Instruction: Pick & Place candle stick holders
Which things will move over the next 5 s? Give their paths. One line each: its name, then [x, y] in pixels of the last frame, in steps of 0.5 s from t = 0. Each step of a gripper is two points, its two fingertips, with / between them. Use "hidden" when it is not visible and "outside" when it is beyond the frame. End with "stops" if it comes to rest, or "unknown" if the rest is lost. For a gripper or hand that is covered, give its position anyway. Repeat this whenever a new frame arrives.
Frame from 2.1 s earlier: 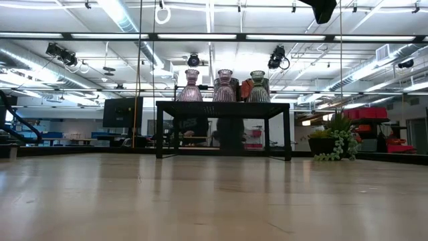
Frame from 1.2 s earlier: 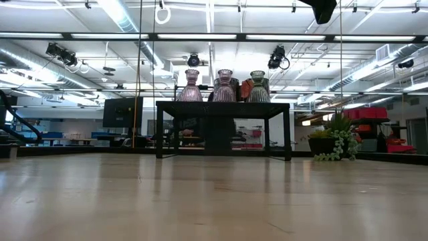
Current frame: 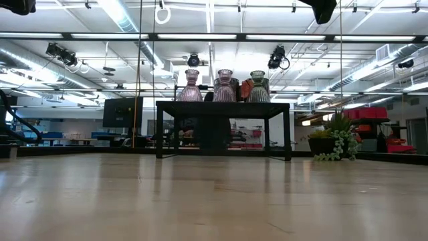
silver cylindrical candle holder with tag: hidden hidden hidden [20, 77] [92, 31] [127, 42] [150, 60] [173, 78] [182, 83] [187, 86] [192, 88]
robot's left gripper: outside outside outside [12, 57]/[12, 57] [101, 8]/[101, 8] [126, 28]/[126, 28] [148, 47]/[148, 47] [165, 68]/[165, 68] [175, 76]/[175, 75] [182, 73]/[182, 73] [184, 82]/[184, 82]

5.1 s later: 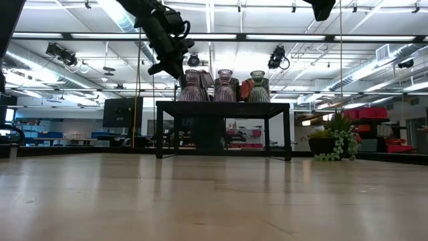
robot's left gripper: [184, 82]/[184, 82] [184, 81]/[185, 81] [186, 80]/[187, 80] [188, 79]/[190, 78] [191, 78]/[195, 74] [176, 45]/[178, 41] [109, 14]/[106, 7] [107, 32]/[104, 24] [124, 65]/[121, 59] [120, 79]/[118, 76] [120, 81]/[117, 78]
robot's right gripper: outside outside outside outside outside outside outside/[321, 8] [321, 44]/[323, 60] [311, 55]/[315, 69] [300, 68]/[303, 80] [300, 66]/[302, 79]

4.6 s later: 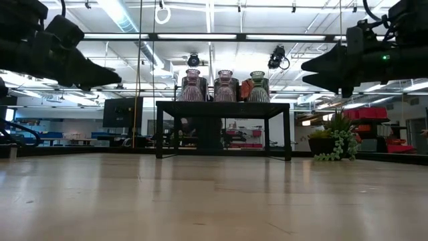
robot's left gripper: [120, 81]/[117, 78] [120, 81]/[117, 78] [109, 50]/[103, 44] [106, 35]/[99, 27] [106, 37]/[100, 29] [109, 39]/[103, 32] [109, 39]/[103, 32] [107, 37]/[101, 30] [93, 45]/[81, 37] [95, 46]/[84, 39] [95, 46]/[84, 39]
robot's right gripper: [300, 67]/[302, 79] [300, 66]/[302, 79] [315, 36]/[315, 54] outside/[348, 18] outside/[358, 18] outside/[351, 14] outside [337, 32]/[331, 48] stops

